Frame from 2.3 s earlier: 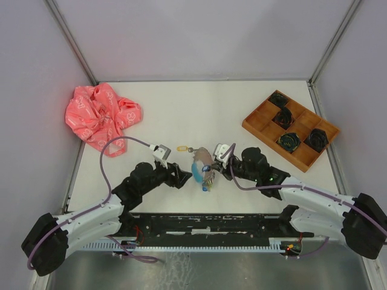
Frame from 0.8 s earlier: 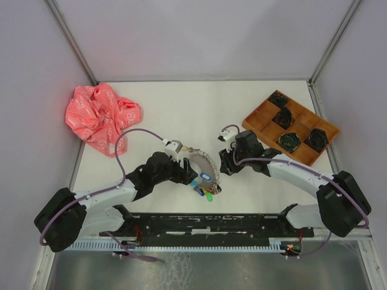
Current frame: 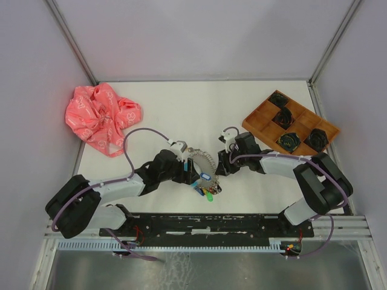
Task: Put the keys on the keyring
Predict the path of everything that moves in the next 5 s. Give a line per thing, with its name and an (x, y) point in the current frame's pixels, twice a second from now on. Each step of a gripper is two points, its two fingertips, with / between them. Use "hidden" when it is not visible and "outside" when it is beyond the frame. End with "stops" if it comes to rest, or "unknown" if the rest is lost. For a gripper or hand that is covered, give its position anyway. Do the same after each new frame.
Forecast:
large keyring with colored tags: (201, 170) (201, 170) (201, 170) (201, 170) (201, 170) (201, 170) (202, 170) (203, 170) (203, 169) (204, 163) (205, 157)
robot's left gripper: (186, 173)/(199, 176) (184, 174)/(197, 176) (181, 173)/(194, 176) (181, 173)/(194, 176) (181, 173)/(194, 176) (181, 173)/(194, 176) (182, 174)/(195, 176) (182, 174)/(195, 176) (181, 175)/(193, 177) (184, 156)/(195, 162) (193, 152)/(201, 162)
robot's right gripper: (216, 173)/(221, 169) (212, 174)/(215, 172) (213, 172)/(217, 170) (215, 176)/(218, 174) (215, 176)/(216, 175) (215, 176)/(216, 175) (214, 176)/(216, 174) (215, 173)/(216, 173) (216, 172)/(216, 172) (216, 162)/(216, 162) (210, 158)/(210, 158)

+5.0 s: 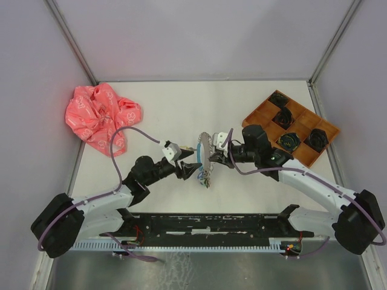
large keyring with colored tags: (205, 157) (206, 169) (207, 174) (207, 176) (208, 174) (209, 171) stops
robot's left gripper: (194, 152)/(201, 163) (201, 164)/(204, 177) (206, 166)/(207, 172) (208, 168)/(209, 172) (209, 170)/(209, 170) (207, 168)/(207, 168) stops
robot's right gripper: (210, 158)/(210, 158) (211, 169)/(211, 169) (210, 170)/(210, 170) (209, 169)/(209, 169) (209, 170)/(209, 169) (215, 164)/(216, 159) (213, 169)/(215, 165) (210, 178)/(211, 175) (215, 172)/(216, 166) (212, 170)/(215, 162) (216, 159)/(221, 153)

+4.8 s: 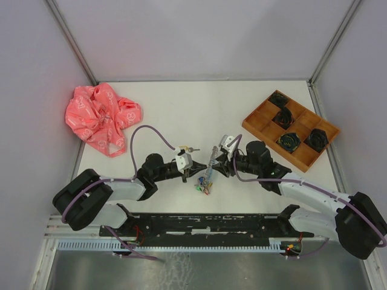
robot's left gripper: (207, 166)/(207, 166) (207, 166)/(207, 166) (207, 166)/(207, 166) (207, 167)/(207, 167) (206, 163)/(207, 170) (210, 170)/(210, 175) (212, 173)/(212, 176) (213, 173)/(213, 173) (209, 169)/(209, 169) stops
robot's right gripper: (212, 166)/(216, 159) (217, 164)/(220, 159) (210, 169)/(211, 164) (209, 167)/(209, 167) (210, 168)/(210, 168) (215, 174)/(215, 174) (215, 175)/(215, 175) (214, 174)/(215, 173) (216, 174)/(218, 168) (212, 170)/(213, 164) (211, 171)/(212, 166)

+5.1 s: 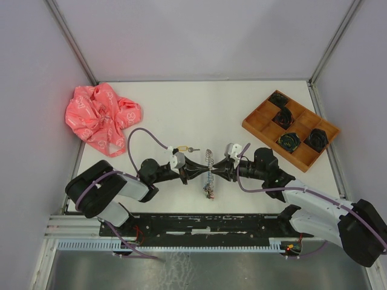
robot's left gripper: (209, 168)/(209, 168) (209, 168)/(209, 168) (209, 169)/(209, 170) (210, 169)/(211, 173) stops
robot's right gripper: (211, 171)/(212, 167) (210, 173)/(211, 170) (210, 171)/(210, 171) (212, 172)/(212, 172) (218, 175)/(218, 175) (217, 174)/(217, 174) (216, 176)/(217, 174) (218, 176)/(219, 170) (213, 175)/(214, 171) (212, 175)/(213, 174) (213, 175)/(213, 175)

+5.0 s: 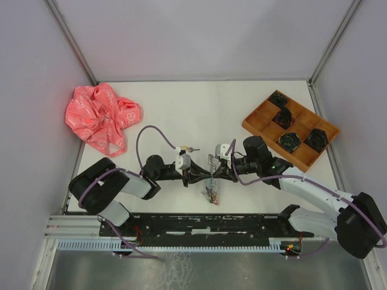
large keyring with colored tags: (212, 178) (218, 170) (222, 175) stops
key with yellow tag: (188, 149) (188, 149) (188, 149) (189, 149) (189, 149) (189, 146) (189, 152) (188, 157) stops
robot's left gripper: (211, 174)/(211, 175) (201, 154)/(205, 162) (185, 145)/(196, 153) (181, 144)/(194, 149) (183, 145)/(195, 148) (184, 141)/(193, 143) (182, 149)/(191, 151) (182, 153)/(192, 155) (183, 155)/(187, 157) (185, 154)/(188, 156) (187, 154)/(189, 155)
robot's right gripper: (213, 175)/(213, 175) (218, 165)/(218, 165) (223, 169)/(223, 169) (224, 172)/(224, 172) (223, 174)/(223, 174) stops

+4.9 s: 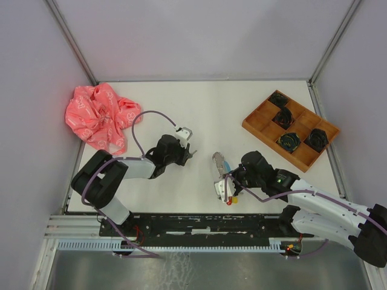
key with yellow tag: (189, 156) (189, 156) (189, 157) (188, 158) (189, 158) (193, 161) (200, 171) (205, 176) (208, 178) stops
robot's left gripper: (187, 154)/(190, 155) (187, 155)/(188, 156) (186, 155)/(188, 156) (186, 156)/(186, 156) (190, 152)/(190, 152) (196, 156)/(196, 156) (203, 169)/(203, 169) (207, 175)/(207, 175) (209, 177)/(209, 177) stops

